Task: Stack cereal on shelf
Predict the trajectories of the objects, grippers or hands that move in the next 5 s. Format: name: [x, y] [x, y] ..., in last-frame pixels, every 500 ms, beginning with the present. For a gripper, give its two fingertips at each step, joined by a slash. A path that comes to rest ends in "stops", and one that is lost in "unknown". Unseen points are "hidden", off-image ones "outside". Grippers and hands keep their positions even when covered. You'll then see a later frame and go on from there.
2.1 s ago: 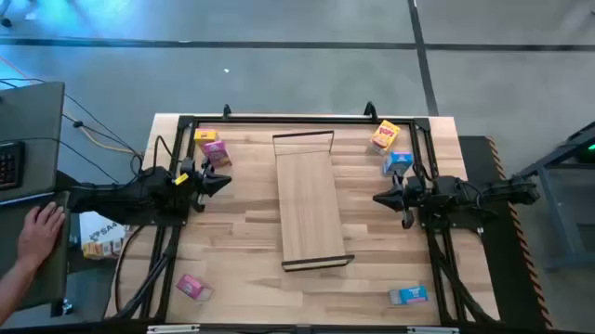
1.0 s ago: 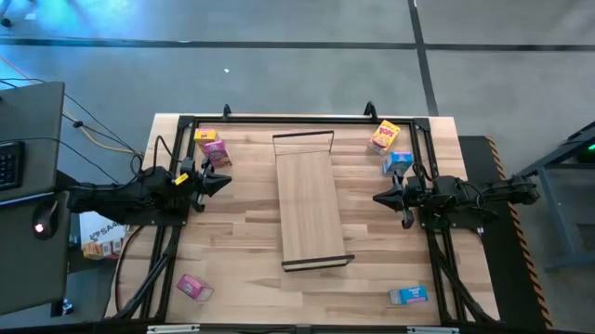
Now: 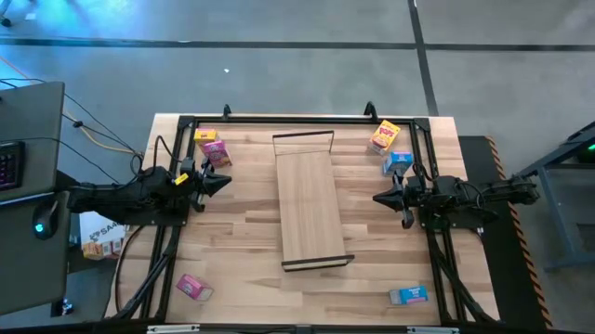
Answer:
robot's left gripper: [232, 180]/[232, 180] [232, 180]/[232, 180] [232, 180]/[232, 180] [232, 180]/[232, 180] [222, 167]/[222, 167] [222, 144]/[224, 150] [212, 132]/[227, 144] [214, 138]/[223, 153] stops

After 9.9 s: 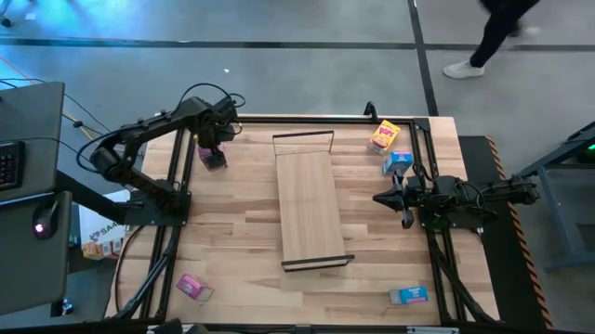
pink cereal box: [213, 155] [213, 155] [214, 152] [227, 154] [269, 169] [284, 177] [285, 177] [287, 173] stops
robot's left gripper: [210, 145]/[216, 161] [209, 146]/[215, 160] [211, 151]/[214, 159] [215, 144]/[220, 151] [261, 159]/[259, 170] [286, 172]/[280, 180] [287, 171]/[280, 180] [291, 165]/[282, 178] [290, 159]/[281, 172] [293, 146]/[288, 162] [291, 175]/[292, 177]

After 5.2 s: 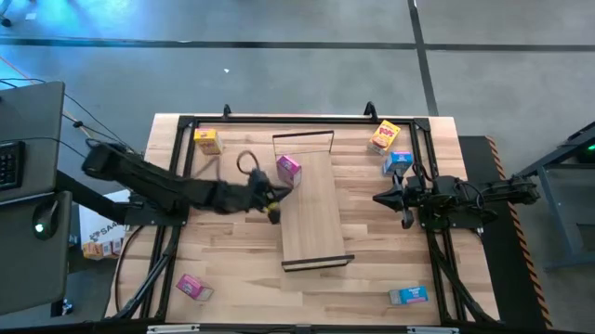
robot's left gripper: [292, 189]/[292, 190] [280, 189]/[280, 189] [282, 176]/[282, 176] [282, 172]/[282, 172] [283, 194]/[283, 194] [296, 190]/[296, 190] [293, 180]/[293, 180] [294, 189]/[294, 189] [258, 226]/[258, 226] [221, 237]/[211, 251] [199, 264]/[181, 281]

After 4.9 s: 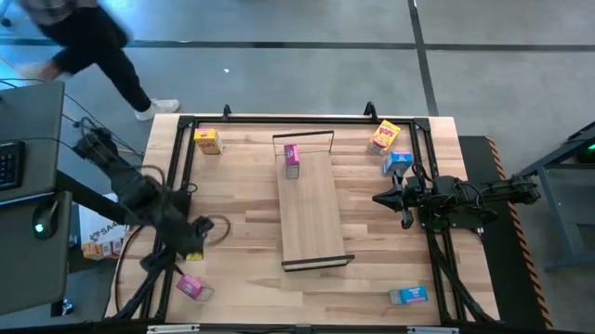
pink cereal box: [194, 288] [194, 288] [194, 288] hidden hidden hidden [285, 186] [299, 189] [316, 193] [311, 195] [306, 196]
robot's left gripper: [201, 259]/[183, 275] [195, 280]/[179, 299] [199, 280]/[185, 298] [201, 275]/[189, 292] [203, 280]/[194, 294] [200, 260]/[195, 271] [265, 181]/[268, 191] [299, 188]/[305, 194] [309, 185]/[316, 189] [296, 180]/[303, 184] [294, 183]/[302, 187]
robot's right gripper: [373, 199]/[373, 198] [373, 199]/[373, 198] [373, 199]/[373, 199] [373, 199]/[373, 199] [373, 199]/[373, 199] [373, 199]/[373, 198] [373, 199]/[373, 199] [373, 199]/[373, 198] [373, 199]/[373, 198] [373, 199]/[373, 199] [380, 182]/[380, 182]

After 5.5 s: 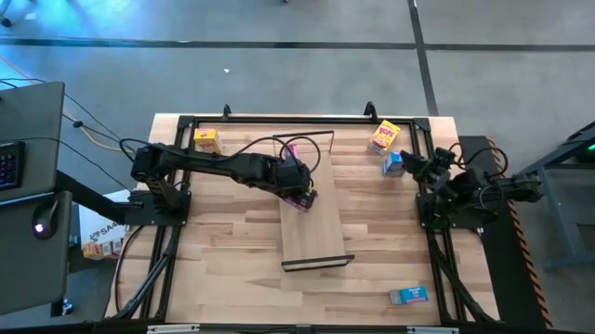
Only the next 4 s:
pink cereal box: [300, 198] [305, 196] [309, 194] stops
robot's left gripper: [295, 189]/[303, 193] [298, 185]/[308, 191] [304, 185]/[314, 191] [302, 176]/[312, 183] [293, 146]/[303, 153] [276, 144]/[280, 151] stops
robot's right gripper: [401, 152]/[401, 152] [386, 153]/[386, 153] [388, 151]/[388, 151] [390, 150]/[386, 146] [375, 154]/[371, 146] [331, 186]/[332, 169] [318, 197]/[311, 177] stops

